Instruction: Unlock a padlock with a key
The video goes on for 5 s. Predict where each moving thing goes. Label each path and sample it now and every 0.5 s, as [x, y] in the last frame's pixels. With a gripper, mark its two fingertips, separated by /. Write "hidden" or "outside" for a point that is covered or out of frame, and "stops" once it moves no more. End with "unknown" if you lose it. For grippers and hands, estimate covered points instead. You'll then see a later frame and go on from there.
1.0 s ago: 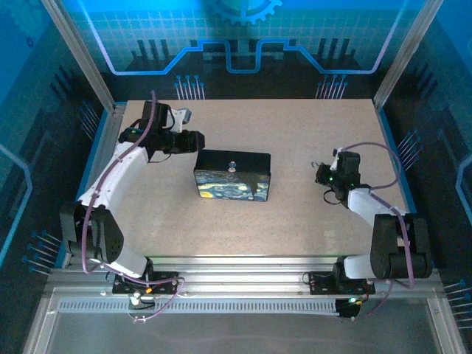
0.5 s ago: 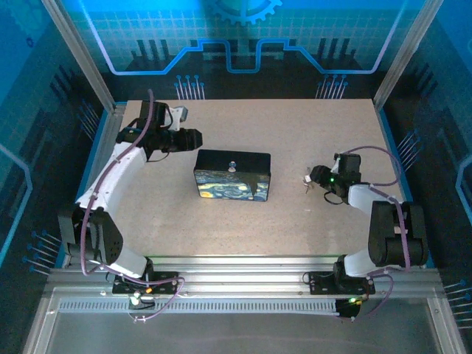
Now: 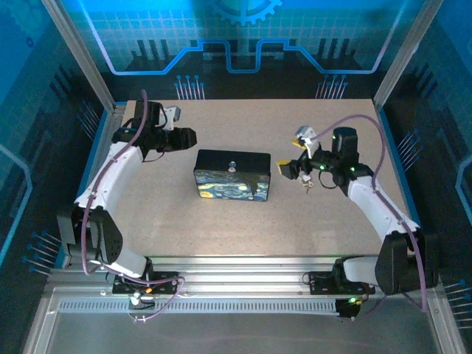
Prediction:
Starry Night patterned box: [232, 175] [232, 175] [232, 175] [234, 170] [235, 165] [239, 158] [244, 148] [245, 146] [249, 150] [220, 150] [199, 147]
robot's left gripper: [182, 139]/[194, 138] [181, 143]/[194, 141] [181, 144]/[194, 143] [181, 143]/[193, 142] [181, 144]/[193, 143] [196, 150]/[208, 151] [208, 152]/[221, 154] [212, 148]/[225, 149] [215, 146]/[228, 147] [199, 138]/[214, 138] [186, 138]/[201, 137]
robot's right gripper: [279, 160]/[295, 143] [257, 172]/[258, 147] [253, 176]/[255, 152] [254, 178]/[258, 156] [252, 174]/[259, 158] [258, 154]/[269, 156] [256, 145]/[267, 153] [256, 144]/[270, 154] [265, 144]/[279, 155] [231, 152]/[247, 159] [221, 152]/[236, 157]

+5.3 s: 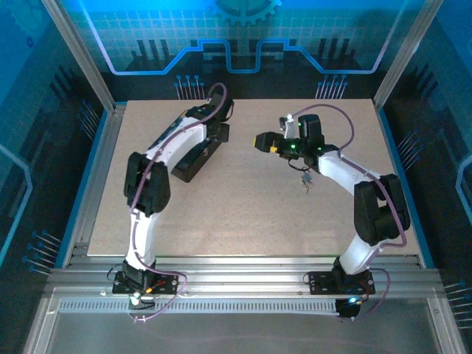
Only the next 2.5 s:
Starry Night patterned box: [187, 145] [173, 147] [150, 149] stops
robot's left gripper: [205, 131]/[220, 133] [194, 129]/[209, 133] [166, 132]/[184, 134] [157, 144]/[183, 145] [149, 160]/[174, 160] [150, 158]/[175, 159]
robot's right gripper: [256, 141]/[271, 147] [256, 148]/[272, 154] [252, 154]/[269, 158] [302, 152]/[327, 152] [313, 166]/[338, 167] [306, 167]/[330, 165]

